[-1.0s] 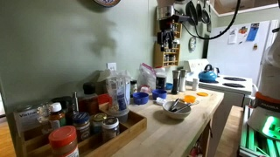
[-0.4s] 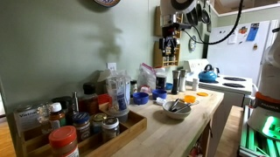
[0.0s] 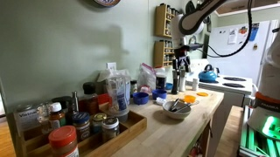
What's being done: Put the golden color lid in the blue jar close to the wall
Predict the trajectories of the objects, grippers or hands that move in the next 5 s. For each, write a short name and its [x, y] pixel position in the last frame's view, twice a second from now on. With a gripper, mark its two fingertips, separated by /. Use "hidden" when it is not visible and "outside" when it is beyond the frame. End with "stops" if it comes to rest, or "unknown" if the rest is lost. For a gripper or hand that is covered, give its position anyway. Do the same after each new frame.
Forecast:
gripper: [186, 71]/[179, 75] [188, 74]/[181, 78] [190, 85]/[184, 87] [188, 94]/[182, 94] [186, 93]/[179, 94] [181, 98]/[176, 98] [181, 97]/[178, 97] [183, 98]/[181, 99] [184, 100]/[184, 100] stops

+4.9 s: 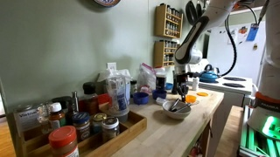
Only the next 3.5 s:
golden lid: [179, 101] [177, 99] [175, 93] [170, 89] [162, 87] [152, 87] [143, 90] [140, 91]
gripper: [184, 101]/[184, 101] [183, 101]/[183, 101] [181, 91]/[181, 91] [171, 87]/[171, 87] [169, 86]/[169, 86] [156, 86]/[156, 86] [149, 89]/[149, 89] [147, 92]/[144, 92]

